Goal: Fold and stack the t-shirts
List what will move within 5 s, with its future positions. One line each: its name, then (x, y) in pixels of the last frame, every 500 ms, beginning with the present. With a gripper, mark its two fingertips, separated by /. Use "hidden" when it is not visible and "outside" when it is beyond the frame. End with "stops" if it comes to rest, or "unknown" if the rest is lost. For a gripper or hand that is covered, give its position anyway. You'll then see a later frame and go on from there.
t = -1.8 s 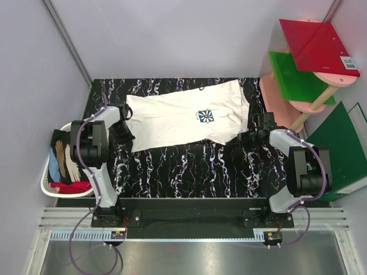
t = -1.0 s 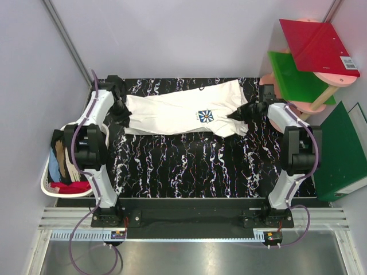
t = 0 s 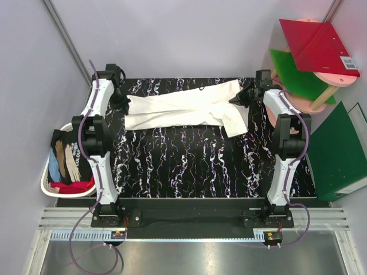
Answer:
robot's left gripper: (126, 114)/(126, 114) (126, 112)/(126, 112) (119, 120)/(133, 110) (119, 121)/(134, 110) (124, 124)/(141, 115) (127, 129)/(143, 120) (126, 129)/(143, 120) (126, 130)/(143, 122) (126, 131)/(143, 123) (125, 131)/(142, 123) (127, 128)/(145, 120)
robot's right gripper: (230, 102)/(230, 102) (228, 97)/(228, 97) (226, 87)/(226, 87) (220, 81)/(228, 93) (223, 88)/(237, 96) (238, 102)/(256, 105) (238, 111)/(254, 113) (245, 108)/(245, 108) (249, 96)/(249, 96) (243, 89)/(245, 89) (238, 80)/(255, 84)

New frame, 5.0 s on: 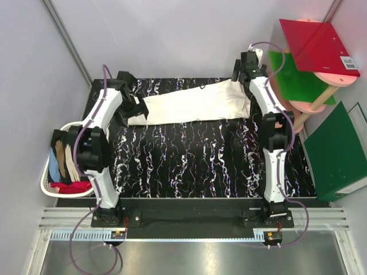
white t-shirt with blue print: (192, 105) (192, 105) (192, 105) (193, 105) (194, 106) (197, 116) (191, 130) (190, 132) (190, 132) (190, 131) (188, 128)
robot's left gripper: (127, 126)/(145, 119) (131, 112)/(147, 104) (122, 116)/(136, 106) (128, 117)/(135, 111) (134, 119)/(135, 119) (149, 146)/(149, 146) (155, 178)/(163, 175) (146, 162)/(166, 160) (147, 134)/(166, 130) (141, 133)/(160, 126) (142, 145)/(160, 138)
robot's right gripper: (238, 79)/(255, 83) (242, 91)/(258, 102) (235, 128)/(241, 146) (232, 123)/(232, 140) (231, 113)/(229, 130) (230, 105)/(229, 122) (225, 99)/(226, 115) (224, 115)/(228, 132) (226, 110)/(232, 124) (227, 111)/(228, 113) (214, 95)/(219, 103)

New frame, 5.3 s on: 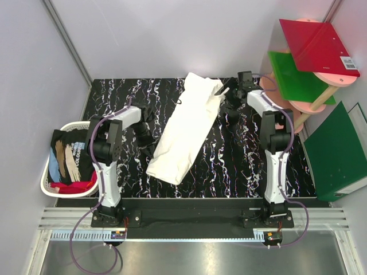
white t-shirt with blue print: (187, 128) (192, 137) (196, 137) (199, 136) (199, 136) (199, 136) (199, 136) (199, 128) (200, 118) (199, 115) (199, 114)
robot's left gripper: (151, 158)/(153, 157) (164, 173)/(164, 173) (176, 174)/(176, 174) (165, 182)/(182, 176) (157, 189)/(175, 183) (164, 184)/(181, 177) (180, 183)/(185, 182) (181, 178)/(181, 178) (185, 151)/(185, 151) (185, 137)/(185, 137) (174, 137)/(191, 131)
robot's right gripper: (216, 95)/(226, 106) (230, 87)/(242, 100) (234, 131)/(245, 145) (229, 157)/(240, 172) (224, 177)/(235, 193) (217, 176)/(228, 190) (212, 180)/(217, 184) (210, 170)/(210, 170) (207, 152)/(207, 152) (211, 136)/(211, 136) (210, 126)/(226, 131)

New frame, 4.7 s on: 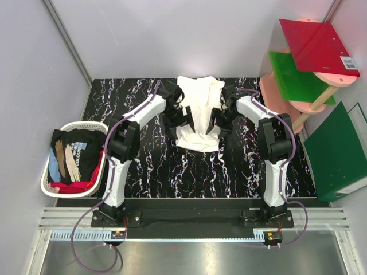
robot's left gripper: (178, 138)/(194, 131) (167, 137)/(184, 130) (160, 148)/(178, 142) (157, 151)/(175, 145) (157, 149)/(175, 143) (164, 149)/(181, 143) (174, 141)/(182, 137) (174, 144)/(174, 144) (168, 139)/(171, 138) (186, 134)/(186, 134) (188, 136)/(188, 136)
robot's right gripper: (207, 134)/(218, 138) (218, 113)/(232, 117) (218, 149)/(218, 149) (209, 135)/(209, 135) (219, 124)/(219, 124) (219, 136)/(232, 145) (211, 134)/(222, 144) (210, 136)/(220, 145) (211, 137)/(211, 137) (208, 134)/(208, 134) (207, 135)/(207, 135)

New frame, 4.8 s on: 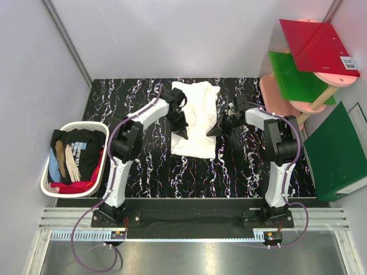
white t-shirt with blue print: (195, 120) (194, 118) (194, 117) (194, 117) (194, 117) (189, 123) (187, 125) stops
robot's left gripper: (187, 138)/(187, 138) (188, 131)/(188, 131) (160, 130)/(176, 122) (164, 157)/(178, 148) (179, 150)/(179, 150) (175, 154)/(175, 153) (159, 169)/(175, 161) (168, 148)/(176, 145) (169, 152)/(175, 149) (174, 155)/(174, 155) (175, 156)/(175, 156)
robot's right gripper: (207, 135)/(207, 135) (213, 139)/(213, 139) (213, 144)/(226, 154) (208, 148)/(218, 160) (208, 148)/(208, 148) (209, 151)/(209, 151) (209, 152)/(212, 155) (208, 145)/(211, 148) (207, 142)/(210, 145) (206, 135)/(206, 135) (207, 144)/(207, 144)

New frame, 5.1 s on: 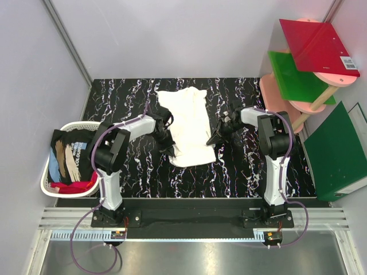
white t-shirt with blue print: (187, 127) (187, 129) (186, 131) (187, 132) (187, 132) (187, 130) (186, 121) (185, 113) (187, 107) (183, 102) (178, 99)
robot's left gripper: (175, 157)/(175, 157) (174, 162)/(174, 162) (163, 173)/(176, 168) (159, 174)/(177, 167) (168, 179)/(184, 170) (186, 173)/(187, 173) (188, 157)/(189, 156) (177, 132)/(177, 132) (174, 111)/(174, 111) (169, 100)/(169, 100) (159, 98)/(163, 83)
robot's right gripper: (208, 144)/(208, 144) (212, 144)/(212, 144) (213, 144)/(213, 144) (214, 141)/(229, 148) (212, 155)/(222, 168) (212, 152)/(212, 152) (209, 138)/(209, 138) (205, 114)/(205, 114) (200, 98)/(200, 98) (197, 90)/(197, 90) (197, 85)/(200, 98)

